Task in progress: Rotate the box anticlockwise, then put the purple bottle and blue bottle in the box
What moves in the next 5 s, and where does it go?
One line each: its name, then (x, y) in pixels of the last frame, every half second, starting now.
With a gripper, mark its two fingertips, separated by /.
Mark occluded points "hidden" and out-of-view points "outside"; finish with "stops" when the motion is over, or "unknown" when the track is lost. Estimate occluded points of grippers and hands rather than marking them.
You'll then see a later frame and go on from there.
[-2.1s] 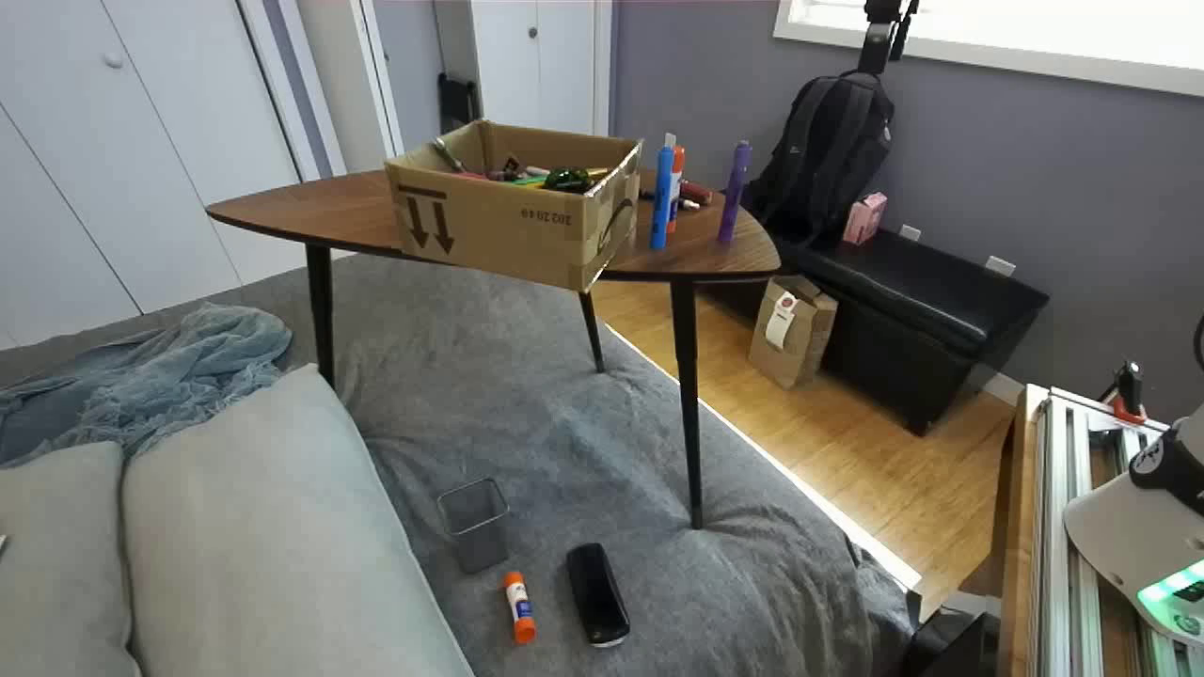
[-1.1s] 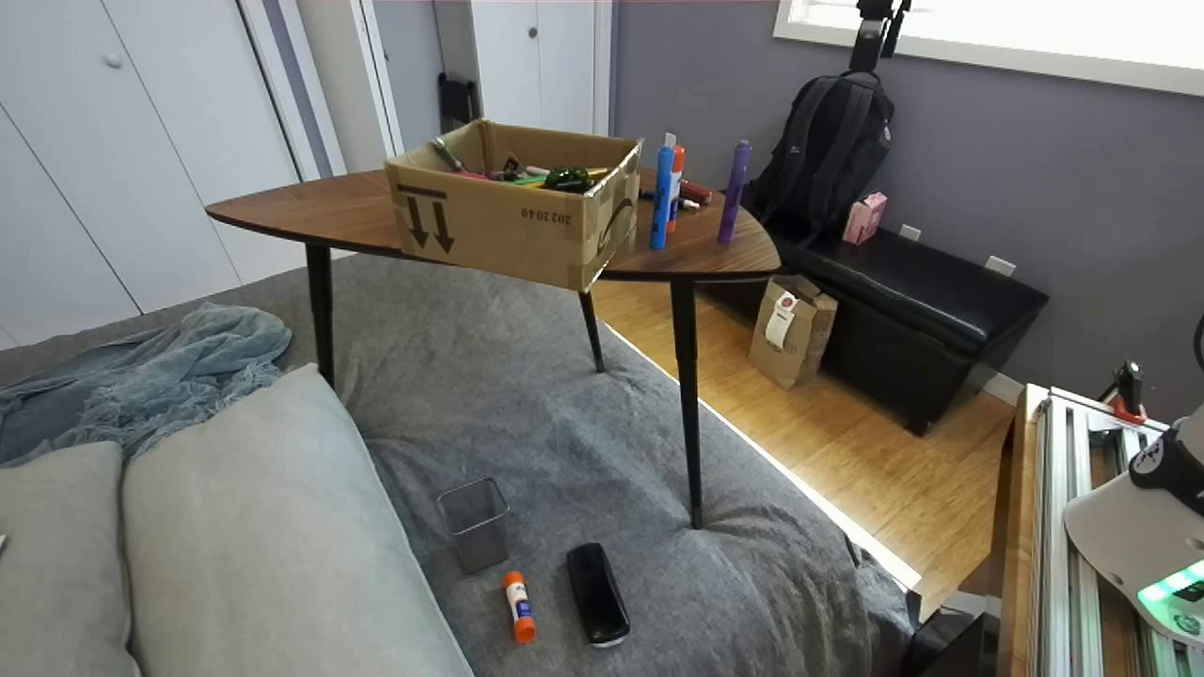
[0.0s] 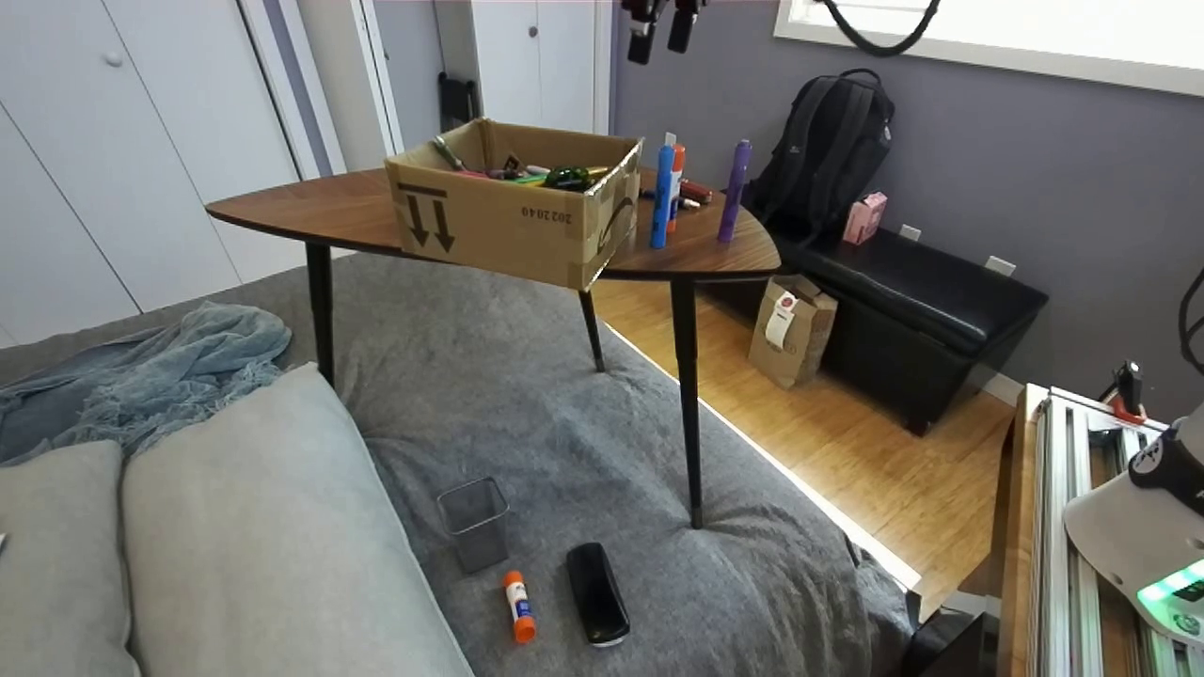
cardboard box: (514, 203) (514, 203) (514, 203) (514, 203) (514, 203) (513, 203) (512, 201) (498, 195) (483, 188) (470, 182) (478, 175)
gripper: (673, 50)/(637, 62) (620, 92)/(576, 104) (607, 103)/(562, 115) (605, 111)/(566, 126) (583, 128)/(555, 142) (564, 157)/(553, 163) (562, 160)/(560, 161) (557, 145)/(554, 146) (543, 155)/(539, 155) stops

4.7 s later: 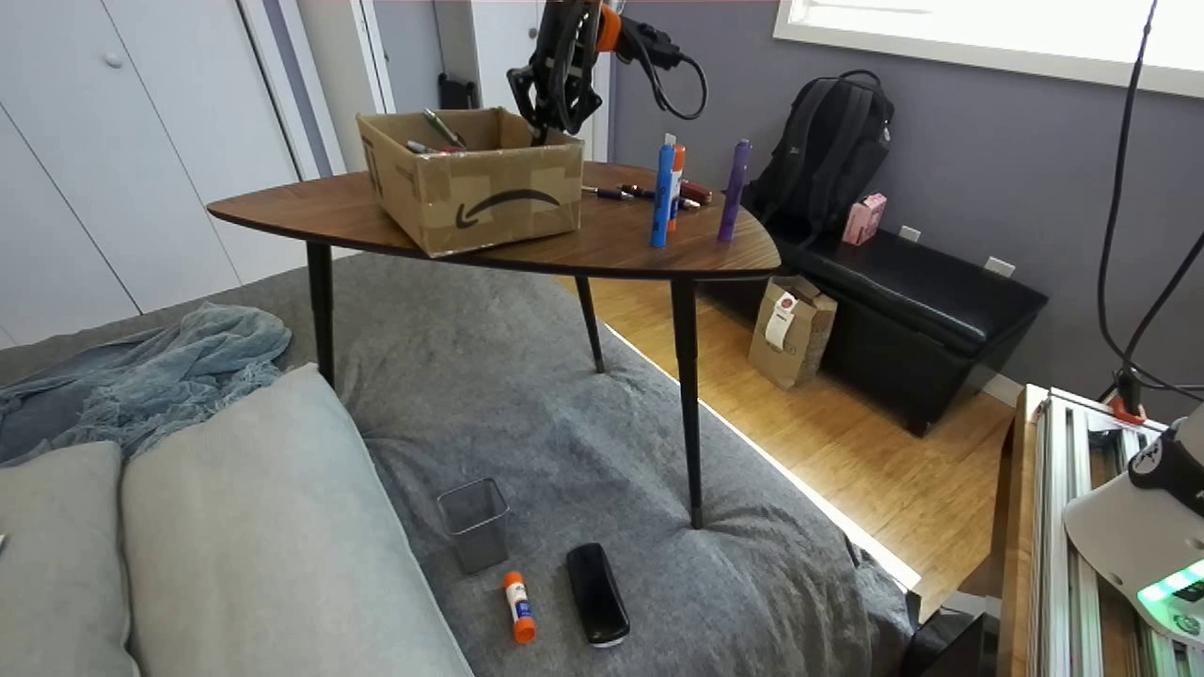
cardboard box: (470, 179) (482, 173) (493, 179) (496, 182) (498, 182) (516, 182) (535, 182) (547, 181) (555, 181) stops
gripper: (540, 156)/(536, 155) (552, 153)/(547, 152) (562, 154)/(557, 154) (564, 159)/(559, 159) (569, 161)/(564, 160) (591, 163)/(586, 162) (612, 165)/(607, 164) (627, 166)/(622, 166) (635, 167)/(630, 166) (643, 167)/(638, 167) (645, 168)/(640, 167)

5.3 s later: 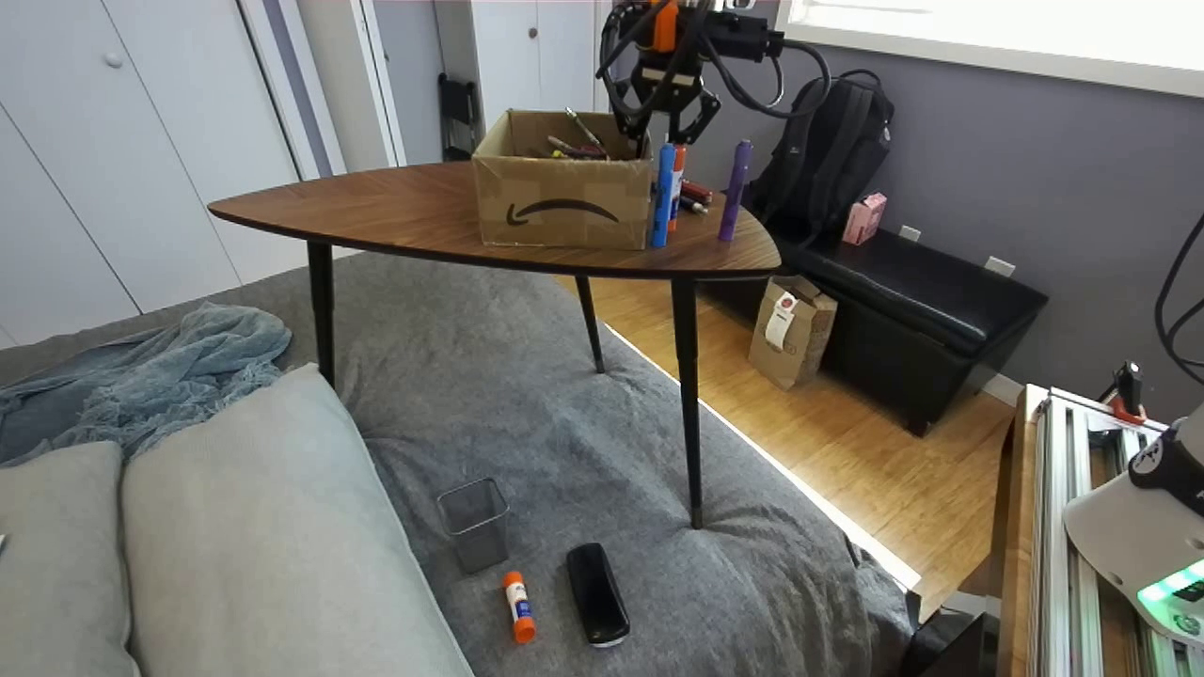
purple bottle: (734, 190) (734, 190) (734, 190) (734, 190) (734, 190) (734, 190) (734, 190) (731, 191) (737, 175) (743, 122) (692, 69)
gripper: (660, 171)/(637, 167) (681, 150)/(623, 140) (704, 103)/(636, 89) (735, 84)/(669, 76) (762, 104)/(703, 103) (769, 134)/(715, 138) (761, 152)/(715, 158) (740, 173)/(719, 177) (735, 168)/(724, 169) (750, 112)/(739, 107) (705, 59)/(694, 46)

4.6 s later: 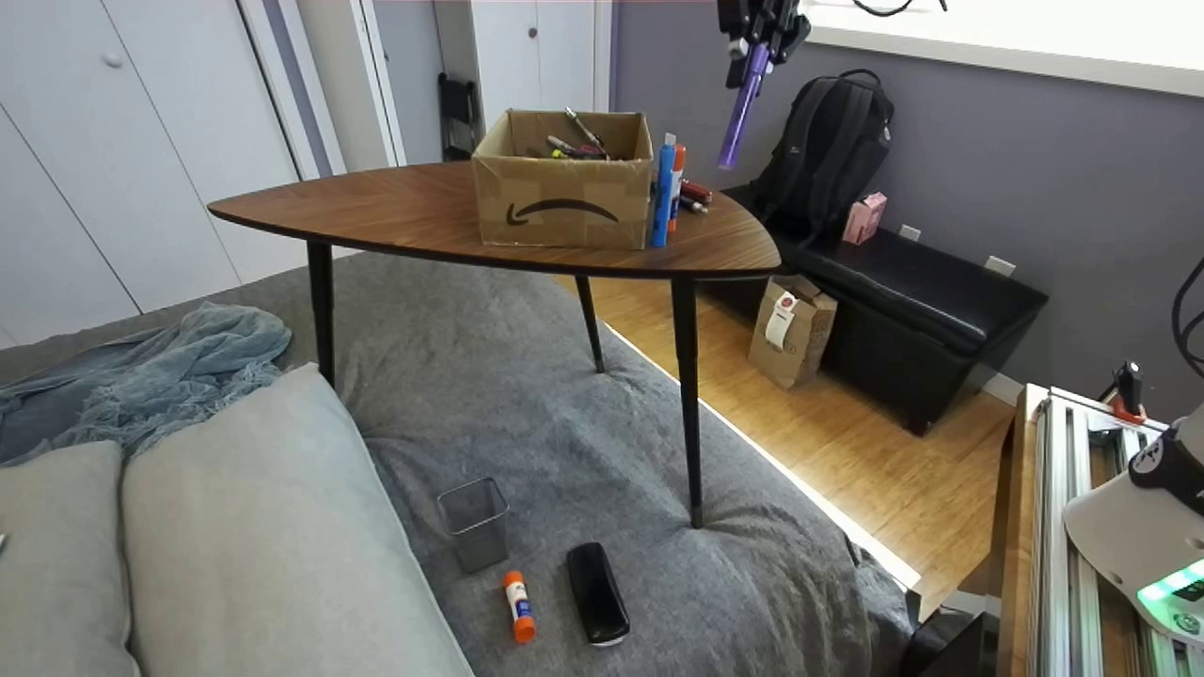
purple bottle: (743, 107) (680, 60) (625, 76) (585, 118) (563, 160) stops
gripper: (749, 100)/(738, 92) (690, 56)/(679, 42) (630, 76)/(619, 63) (604, 98)/(581, 73) (632, 105)/(578, 62) (666, 97)/(606, 78) (681, 105)/(635, 99) (669, 135)/(638, 135) (673, 152)/(654, 156) (681, 157)/(672, 161) (674, 156)/(669, 159)

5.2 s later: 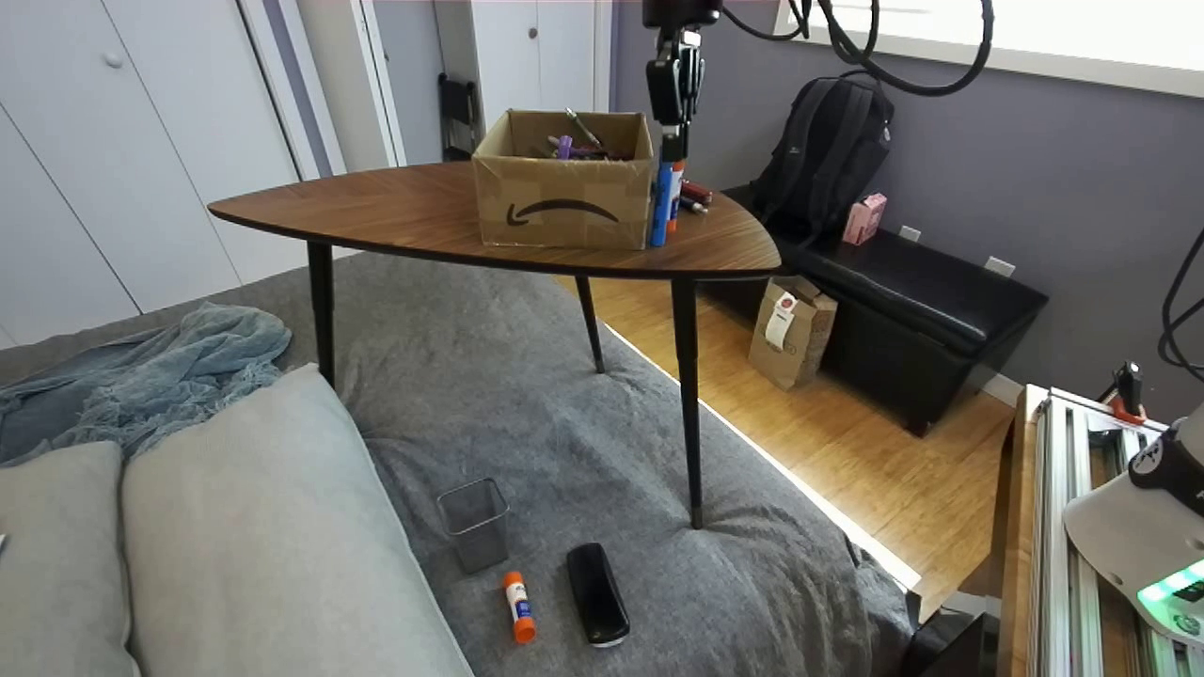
blue bottle: (662, 196) (708, 173) (713, 115) (631, 50) (557, 48) (554, 86) (561, 129) (566, 164) stops
gripper: (677, 157)/(673, 160) (725, 130)/(721, 129) (744, 79)/(739, 70) (667, 33)/(661, 16) (586, 31)/(579, 14) (567, 81)/(559, 66) (586, 113)/(562, 85) (628, 94)/(573, 46) (657, 60)/(600, 32) (694, 90)/(652, 110) (734, 101)/(699, 133)

